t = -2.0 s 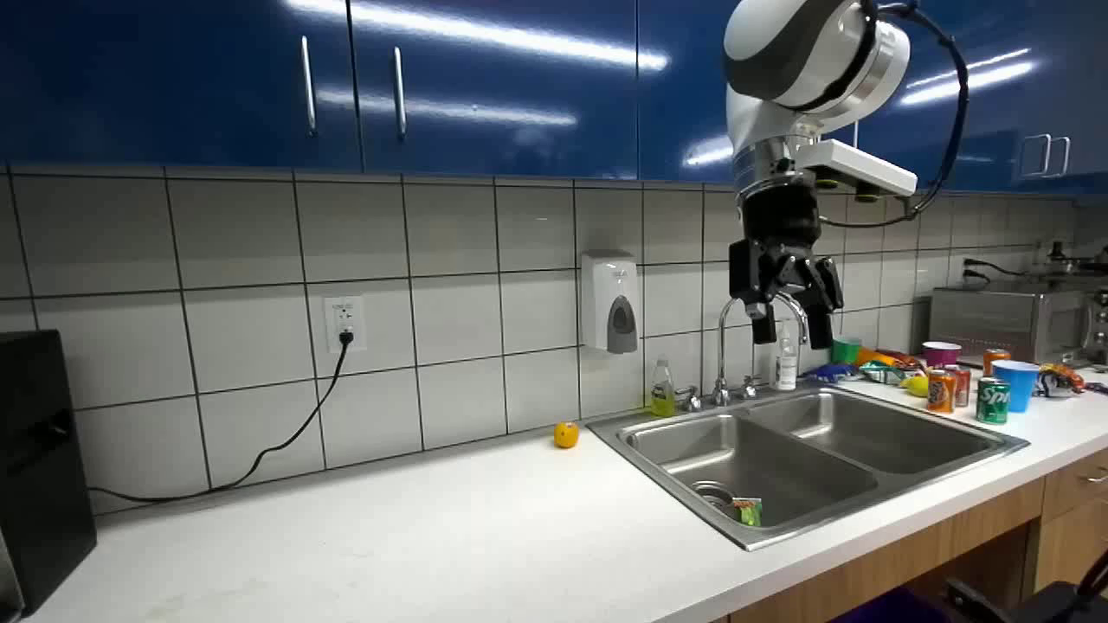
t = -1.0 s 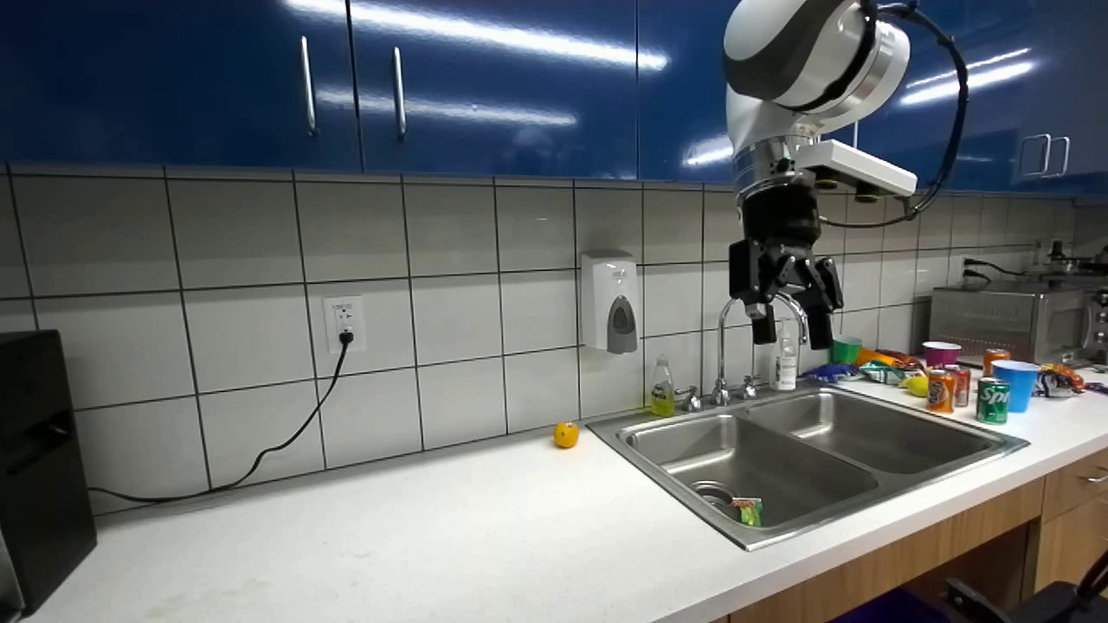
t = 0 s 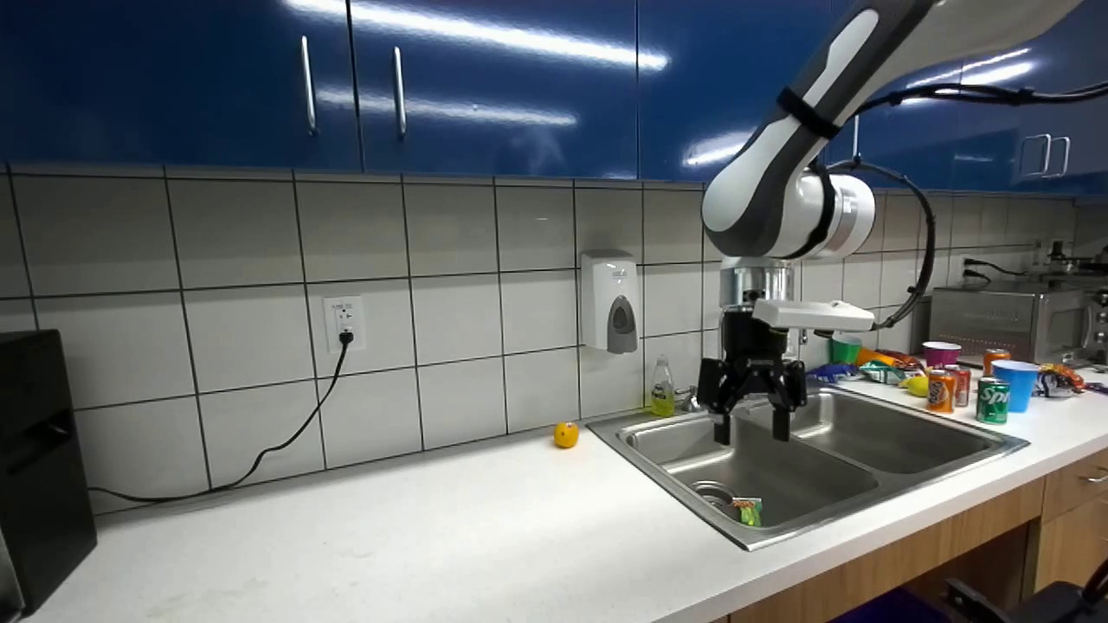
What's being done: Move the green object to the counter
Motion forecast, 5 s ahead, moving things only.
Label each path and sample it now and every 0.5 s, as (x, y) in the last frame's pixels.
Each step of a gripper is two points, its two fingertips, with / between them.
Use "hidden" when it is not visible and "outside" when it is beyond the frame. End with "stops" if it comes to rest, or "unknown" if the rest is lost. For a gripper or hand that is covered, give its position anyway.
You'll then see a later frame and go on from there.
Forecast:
gripper: (777, 438)/(726, 443) (767, 446)/(716, 449) (771, 452)/(720, 452) (788, 460)/(738, 460) (789, 480)/(741, 481) (784, 491)/(737, 493) (781, 505)/(735, 507) (776, 515)/(731, 517) (775, 515)/(731, 517) (780, 511)/(735, 512) (786, 511)/(741, 513)

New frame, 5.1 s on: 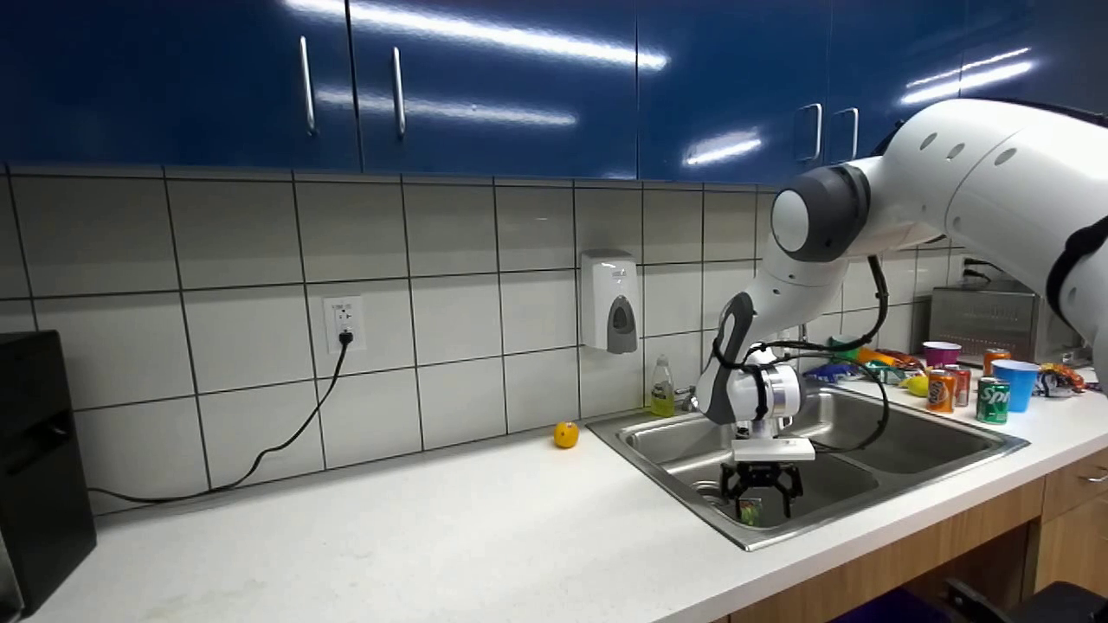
green snack bar: (750, 517) (750, 517) (750, 517) (750, 517) (750, 517) (750, 516) (747, 507) (743, 495) (743, 479) stops
gripper: (786, 514)/(741, 516) (781, 517)/(737, 519) (777, 518)/(734, 521) (774, 519)/(732, 521) (771, 517)/(732, 519) (762, 523)/(743, 524) (762, 522)/(743, 523) (754, 500)/(735, 501) (751, 479)/(733, 481) (753, 471)/(735, 475) (754, 466)/(737, 471)

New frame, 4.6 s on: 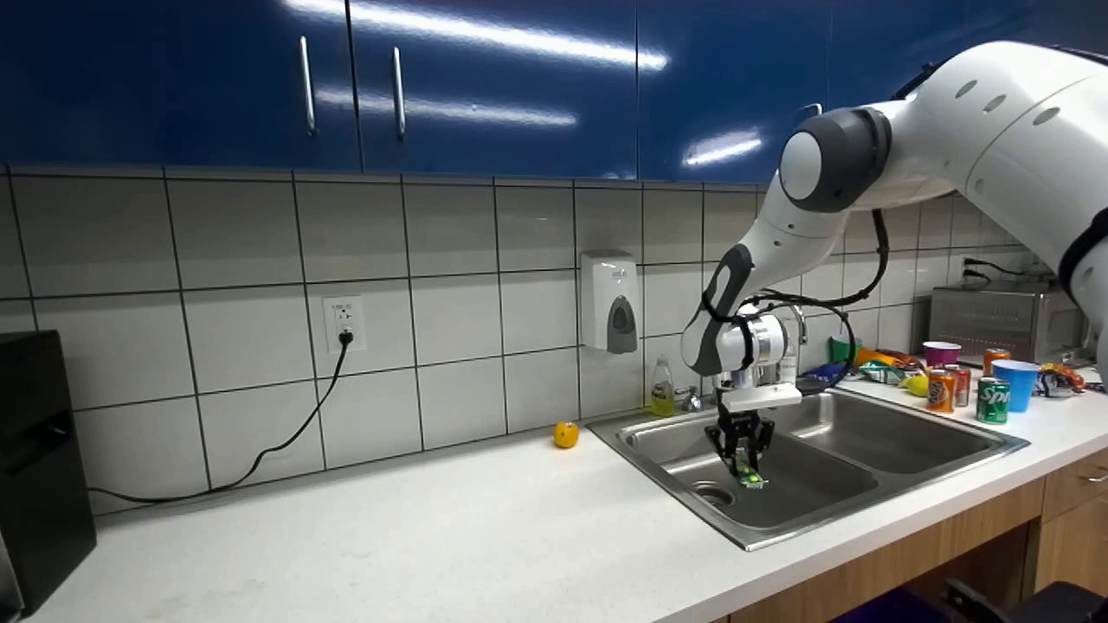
green snack bar: (746, 472) (744, 470) (739, 472) (730, 481) (718, 491) (702, 503) (688, 519) (680, 536) (679, 545) stops
gripper: (753, 470)/(736, 474) (755, 466)/(737, 471) (750, 470)/(734, 476) (740, 477)/(726, 485) (728, 486)/(715, 495) (710, 499)/(700, 510) (698, 515)/(689, 527) (690, 532)/(683, 545) (691, 539)/(683, 552) (696, 523)/(680, 548) (696, 503)/(678, 528)

